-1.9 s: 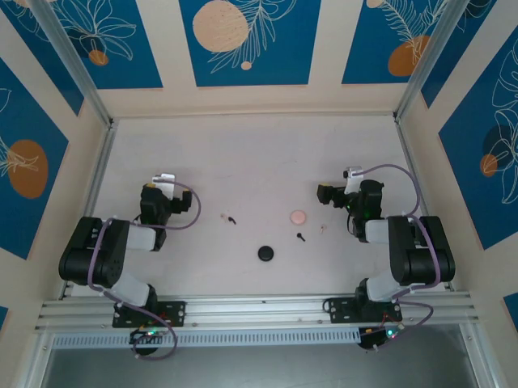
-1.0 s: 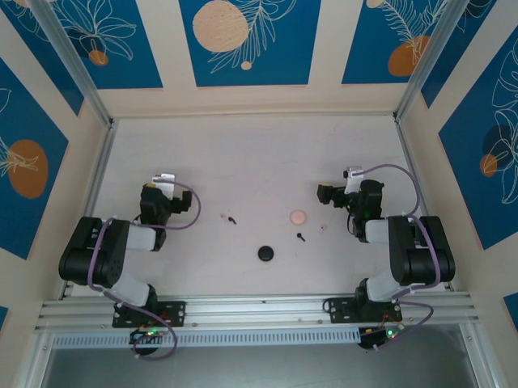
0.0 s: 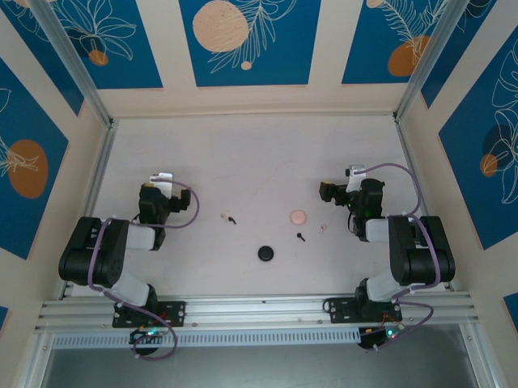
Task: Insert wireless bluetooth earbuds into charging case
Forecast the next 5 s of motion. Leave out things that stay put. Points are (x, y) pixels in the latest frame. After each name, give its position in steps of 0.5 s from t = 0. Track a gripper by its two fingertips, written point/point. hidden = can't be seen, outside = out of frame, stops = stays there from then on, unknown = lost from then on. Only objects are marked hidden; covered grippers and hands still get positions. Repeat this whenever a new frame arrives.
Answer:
pink round charging case: (299, 217) (299, 217) (299, 217) (299, 217) (299, 217) (299, 217) (299, 217) (297, 214) (280, 203) (265, 197) (254, 195)
robot's left gripper: (155, 183)/(183, 185) (157, 183)/(183, 185) (169, 153)/(193, 158) (196, 188)/(215, 191) (196, 194)/(214, 196) (197, 198)/(215, 201) (197, 199)/(215, 201) (206, 191)/(221, 192) (223, 188)/(234, 188) (232, 186)/(240, 187) (238, 188)/(245, 190)
robot's right gripper: (330, 180)/(356, 181) (331, 180)/(356, 181) (337, 149)/(365, 154) (312, 199)/(334, 204) (295, 210)/(313, 213) (293, 214)/(312, 217) (296, 217)/(310, 219) (295, 212)/(307, 213) (276, 202)/(286, 198) (262, 195)/(270, 185) (253, 195)/(259, 183)

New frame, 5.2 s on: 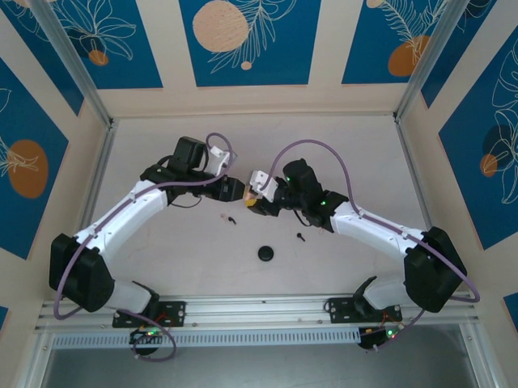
pink round charging case: (250, 195) (248, 196) (248, 200) (252, 206) (253, 209) (253, 209) (261, 207) (260, 204) (256, 204) stops
robot's left gripper: (240, 191)/(248, 193) (246, 192)/(253, 193) (249, 197)/(251, 198) (253, 209)/(253, 212) (253, 208)/(253, 212) (253, 209)/(253, 213) (253, 199)/(253, 213) (256, 197)/(256, 211) (256, 200)/(256, 211) (256, 202)/(255, 212) (256, 204)/(255, 208)
robot's right gripper: (250, 196)/(256, 183) (247, 195)/(253, 183) (253, 199)/(263, 180) (274, 204)/(279, 189) (263, 214)/(263, 201) (259, 211)/(258, 205) (269, 207)/(269, 204) (266, 202)/(266, 199) (262, 201)/(262, 198) stops

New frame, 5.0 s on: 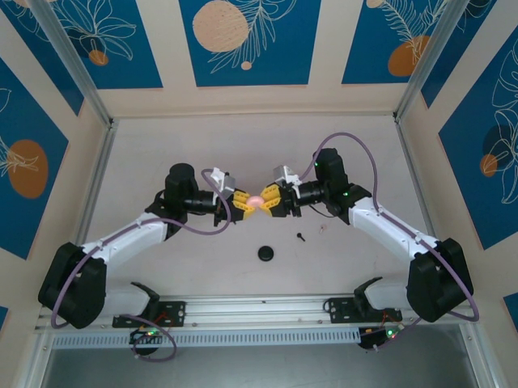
pink round charging case: (255, 202) (253, 204) (253, 203) (252, 205) (251, 208) (250, 209) (250, 210) (250, 211) (251, 212) (255, 211) (257, 208)
robot's left gripper: (256, 204)/(255, 208) (254, 208)/(254, 212) (254, 209)/(254, 213) (252, 208)/(253, 212) (249, 212)/(250, 216) (250, 213)/(250, 217) (250, 214)/(250, 217) (249, 215)/(250, 219) (249, 215)/(250, 219) (255, 215)/(256, 219) (257, 210)/(258, 214)
robot's right gripper: (260, 203)/(260, 196) (259, 202)/(260, 189) (262, 193)/(264, 181) (271, 184)/(276, 175) (311, 197)/(320, 200) (327, 222)/(336, 226) (326, 223)/(335, 226) (324, 226)/(332, 229) (325, 226)/(331, 227) (316, 211)/(321, 213) (295, 189)/(299, 190)

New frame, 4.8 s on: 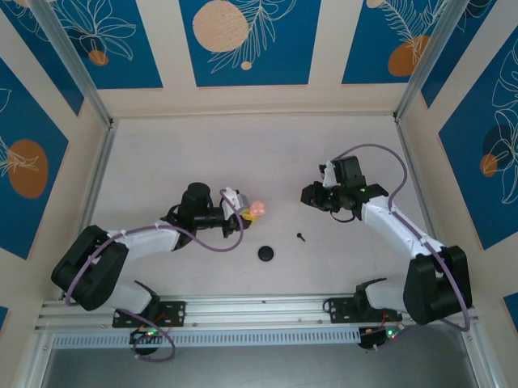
pink round charging case: (257, 209) (257, 206) (258, 203) (258, 200) stops
robot's right gripper: (306, 196)/(310, 197) (283, 188)/(287, 189) (273, 190)/(277, 190) (270, 191)/(274, 191) (268, 192)/(272, 192) (267, 193)/(271, 193) stops

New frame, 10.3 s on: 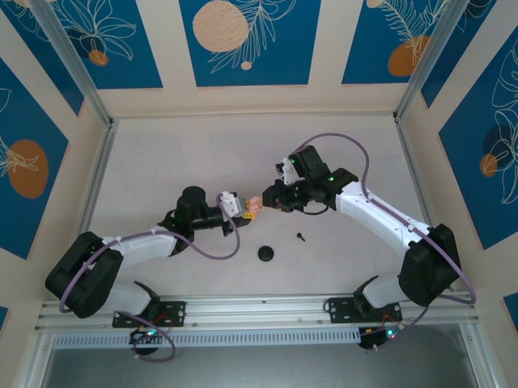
pink round charging case: (255, 205) (255, 203) (253, 201) (226, 188) (200, 182) (184, 183) (174, 183) (175, 185) (178, 188) (192, 190) (207, 192)
pink earbud: (259, 208) (258, 207) (256, 204) (230, 190) (204, 182) (187, 183) (177, 183) (178, 185) (181, 188) (195, 191) (210, 193)
robot's left gripper: (256, 208)/(257, 212) (256, 207)/(257, 211) (254, 206)/(256, 210) (228, 190)/(231, 192) (192, 182)/(195, 182) (180, 187)/(183, 187) (178, 187)/(181, 187) (178, 188)/(181, 187) (179, 190)/(182, 190) (195, 194)/(197, 194) (222, 200)/(225, 202)
robot's right gripper: (265, 201)/(269, 202) (263, 202)/(269, 205) (268, 195)/(274, 197) (260, 203)/(267, 204) (230, 204)/(237, 203) (219, 210)/(227, 208) (222, 215)/(229, 212) (224, 215)/(229, 213) (224, 213)/(228, 212) (234, 203)/(238, 202) (251, 192)/(255, 192)

